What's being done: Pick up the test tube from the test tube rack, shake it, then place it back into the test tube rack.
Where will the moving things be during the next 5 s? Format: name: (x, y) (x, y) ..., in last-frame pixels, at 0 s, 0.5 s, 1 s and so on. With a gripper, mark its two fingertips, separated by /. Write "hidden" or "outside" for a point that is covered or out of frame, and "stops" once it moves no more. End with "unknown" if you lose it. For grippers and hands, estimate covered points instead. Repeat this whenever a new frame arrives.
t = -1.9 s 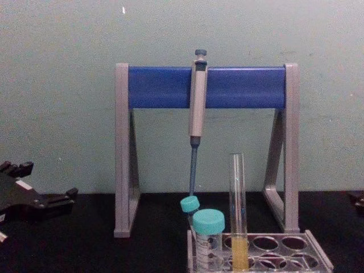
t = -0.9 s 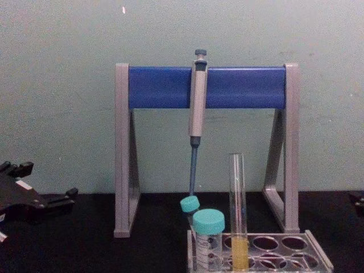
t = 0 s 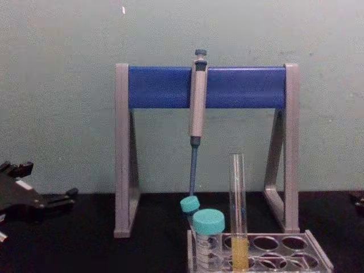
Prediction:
robot's right gripper: (354, 195)/outside (352, 194)/outside (322, 203)/(362, 184) (277, 216)/(311, 198) (245, 206)/(277, 188) (225, 202)/(256, 184) (217, 203)/(248, 185) (218, 203)/(247, 186) (225, 198)/(240, 189) (231, 195)/(238, 191) (232, 195)/(239, 191)

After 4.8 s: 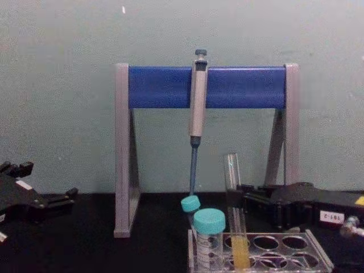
glass test tube with yellow liquid: (237, 219) (242, 210) (247, 201) (254, 179) (264, 139) (269, 130) (270, 128) (281, 139) (276, 146) (258, 136) (279, 132)
robot's right gripper: (231, 195)/(238, 191) (236, 191)/(244, 186) (245, 181)/(253, 176) (250, 152)/(258, 147) (264, 107)/(272, 104) (271, 98)/(279, 96) (266, 99)/(274, 97) (292, 99)/(301, 96) (274, 117)/(282, 113) (255, 105)/(263, 102) (278, 100)/(286, 98)

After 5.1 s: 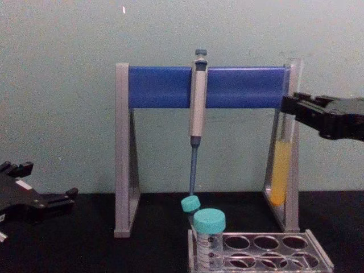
glass test tube with yellow liquid: (285, 132) (288, 158) (254, 140) (273, 137) (281, 134) (270, 131) (259, 128) (264, 129) (268, 130) (265, 143) (260, 159)
robot's right gripper: (285, 101)/(294, 98) (290, 124)/(298, 120) (254, 109)/(262, 106) (267, 104)/(275, 102) (300, 108)/(308, 105) (271, 118)/(279, 115) (259, 98)/(267, 96) (270, 96)/(278, 94) (270, 99)/(278, 96) (273, 101)/(281, 98) (262, 123)/(270, 119)

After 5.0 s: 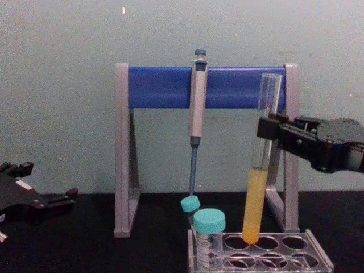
glass test tube with yellow liquid: (260, 159) (254, 173) (249, 185) (246, 195) (242, 205) (243, 216) (243, 221) (238, 219) stops
robot's right gripper: (262, 123)/(270, 119) (255, 141)/(262, 137) (250, 151)/(257, 146) (246, 165)/(253, 160) (240, 178)/(248, 173) (240, 192)/(248, 186) (241, 200)/(248, 194) (236, 203)/(250, 193) (228, 208)/(257, 188) (227, 201)/(259, 178) (291, 98)/(333, 87)

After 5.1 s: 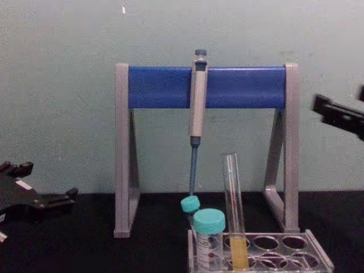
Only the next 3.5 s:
robot's right gripper: (315, 100)/(362, 89) (349, 195)/outside (338, 245)/outside stops

